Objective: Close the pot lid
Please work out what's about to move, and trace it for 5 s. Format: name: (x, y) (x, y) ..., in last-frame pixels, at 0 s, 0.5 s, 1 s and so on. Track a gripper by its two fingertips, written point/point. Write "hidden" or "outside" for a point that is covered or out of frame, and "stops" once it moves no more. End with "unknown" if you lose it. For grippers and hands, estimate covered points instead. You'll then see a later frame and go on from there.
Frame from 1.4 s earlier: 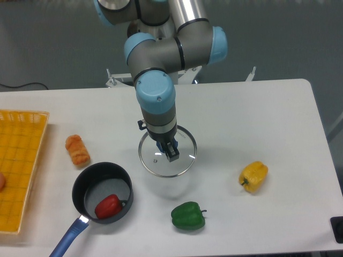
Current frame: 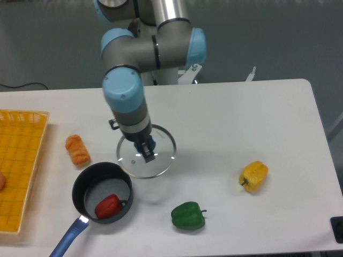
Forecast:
glass pot lid with blue knob: (146, 152) (123, 165) (109, 176) (106, 182) (104, 187) (103, 188) (102, 189) stops
gripper: (147, 156)/(139, 140) (118, 171)/(110, 154) (109, 181)/(101, 164) (106, 191)/(98, 174) (105, 194)/(98, 176) (104, 195)/(97, 178) (102, 195)/(95, 178) stops

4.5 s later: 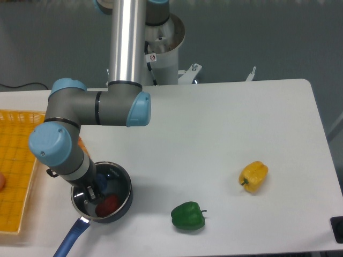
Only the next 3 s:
gripper: (100, 197)/(93, 179) (101, 196)/(93, 178) (101, 198)/(92, 176) (101, 195)/(91, 169) (113, 174)/(101, 150) (133, 173)/(122, 148) (178, 166)/(167, 139)

